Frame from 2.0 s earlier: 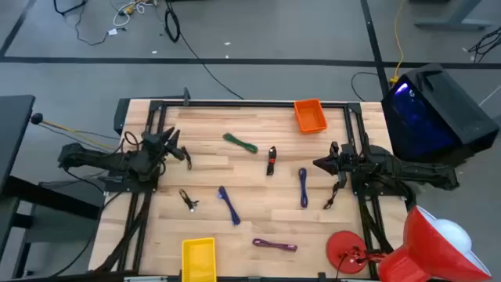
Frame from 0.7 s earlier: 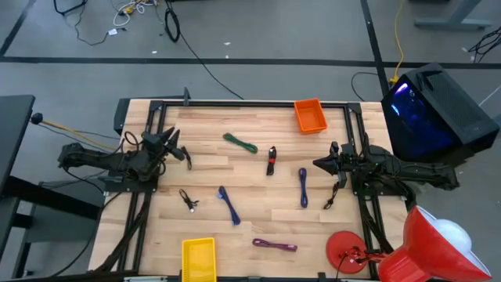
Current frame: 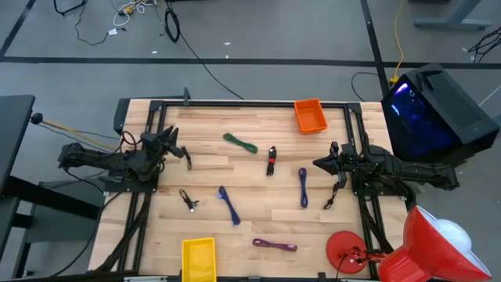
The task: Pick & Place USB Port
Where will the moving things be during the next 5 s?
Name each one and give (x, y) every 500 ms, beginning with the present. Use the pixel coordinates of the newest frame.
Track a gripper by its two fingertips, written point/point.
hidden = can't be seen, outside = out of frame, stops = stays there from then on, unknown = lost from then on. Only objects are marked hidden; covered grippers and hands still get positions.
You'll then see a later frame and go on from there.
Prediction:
thin black USB cable: (186, 157) (186, 157) (186, 157) (186, 157) (186, 157) (186, 157) (186, 157) (186, 157) hidden hidden (258, 110)
robot's left gripper: (174, 126)/(178, 128) (189, 137)/(192, 141) (189, 139)/(193, 143) (189, 151)/(194, 154) (190, 149)/(200, 154) (175, 155)/(187, 157) (179, 157)/(190, 158) (184, 160)/(195, 160) (188, 160)/(193, 161) (195, 152)/(195, 152) (246, 122)/(246, 122)
robot's right gripper: (313, 163)/(313, 162) (316, 146)/(316, 146) (324, 136)/(324, 135) (320, 140)/(320, 139) (317, 144)/(317, 143) (316, 145)/(317, 144) (316, 146)/(316, 145) (316, 146)/(316, 145) (315, 148)/(315, 148) (315, 147)/(316, 146) (318, 142)/(318, 141)

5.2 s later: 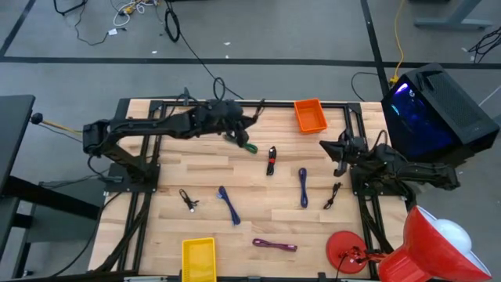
thin black USB cable: (258, 110) (268, 123) (279, 135) (279, 128) (279, 125) (279, 128) (280, 128) (280, 126) (280, 125) hidden hidden
robot's left gripper: (256, 122)/(256, 122) (277, 142)/(277, 142) (280, 148)/(280, 148) (278, 140)/(278, 140) (273, 134)/(273, 134) (275, 138)/(275, 138) (275, 138)/(275, 138) (275, 137)/(275, 138) (268, 129)/(271, 138) (257, 136)/(260, 145) (258, 137)/(260, 147)
robot's right gripper: (320, 143)/(320, 142) (315, 143)/(315, 137) (289, 141)/(290, 132) (278, 140)/(279, 131) (279, 139)/(280, 131) (280, 138)/(281, 129) (270, 137)/(271, 128) (268, 134)/(268, 132) (275, 124)/(276, 123) (304, 111)/(305, 110) (308, 106)/(309, 106)

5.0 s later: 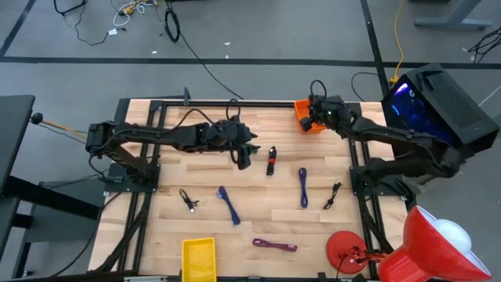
black cable with red strap: (272, 161) (272, 161) (272, 161) (272, 161) (272, 161) (272, 161) (272, 161) (272, 161) (273, 161) (276, 161) (275, 150)
robot's left gripper: (258, 137)/(260, 147) (256, 141)/(259, 150) (256, 142)/(258, 152) (253, 144)/(256, 153) (252, 147)/(257, 155) (263, 157)/(269, 162) (266, 159)/(272, 163) (265, 160)/(271, 165) (266, 165)/(272, 169) (271, 166)/(275, 170) (267, 157)/(268, 159)
robot's right gripper: (308, 106)/(309, 106) (308, 110)/(309, 109) (309, 111)/(314, 108) (292, 123)/(298, 118) (271, 142)/(274, 135) (281, 133)/(286, 124) (283, 133)/(287, 125) (282, 133)/(287, 124) (282, 133)/(287, 124) (283, 133)/(287, 124) (286, 134)/(291, 125)

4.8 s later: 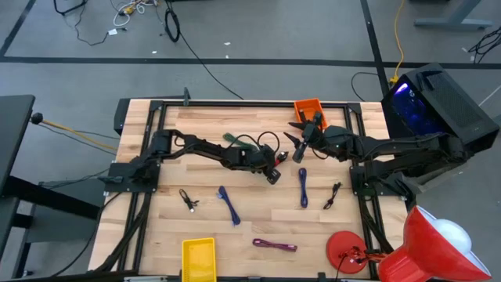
black cable with red strap: (277, 161) (272, 133) (271, 124) (274, 124) (277, 124) (293, 115) (309, 107) (311, 108) hidden hidden hidden
robot's left gripper: (271, 166)/(272, 167) (266, 136)/(267, 138) (267, 128)/(268, 130) (271, 131)/(272, 133) (272, 134)/(273, 135) (263, 129)/(268, 138) (252, 131)/(257, 139) (251, 132)/(255, 141) (249, 134)/(254, 142) (241, 130)/(246, 138) (233, 124)/(238, 131)
robot's right gripper: (284, 132)/(289, 123) (286, 134)/(291, 125) (280, 129)/(284, 120) (280, 126)/(284, 117) (279, 121)/(279, 121) (287, 112)/(287, 112) (311, 102)/(311, 102) (313, 101)/(313, 101) (311, 106)/(311, 106) (308, 109)/(313, 105) (303, 109)/(311, 104)

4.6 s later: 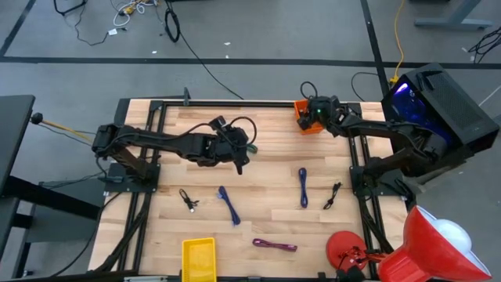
robot's left gripper: (239, 128)/(244, 136) (230, 123)/(235, 131) (212, 124)/(217, 132) (212, 129)/(217, 137) stops
robot's right gripper: (306, 109)/(313, 105) (299, 112)/(307, 107) (293, 150)/(298, 142) (318, 187)/(321, 178) (326, 198)/(329, 189) (338, 207)/(339, 197) (331, 208)/(331, 198) (326, 212)/(326, 202) (326, 205)/(326, 203) (321, 192)/(321, 192) (303, 130)/(303, 130)

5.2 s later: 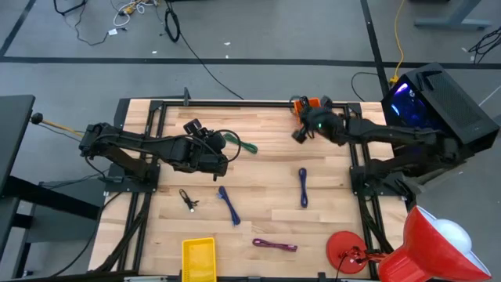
red desk lamp: (415, 249) (415, 249) (415, 249) (415, 249) (415, 249) (411, 249) (384, 248) (394, 252) (398, 250) (400, 249) (404, 249)
robot's left gripper: (213, 130)/(218, 138) (213, 130)/(218, 138) (214, 130)/(219, 138) (214, 130)/(219, 138) (214, 130)/(219, 138) (214, 130)/(219, 138) (214, 129)/(219, 138) (214, 128)/(219, 136) (213, 128)/(218, 136) (215, 135)/(218, 145) (191, 170)/(189, 178)
robot's right gripper: (299, 112)/(299, 112) (306, 101)/(306, 101) (311, 101)/(311, 101) (309, 102)/(309, 102) (307, 98)/(312, 97) (306, 92)/(313, 89) (294, 94)/(300, 90) (302, 88)/(310, 84) (291, 110)/(295, 102) (290, 150)/(289, 139) (291, 158)/(293, 147)

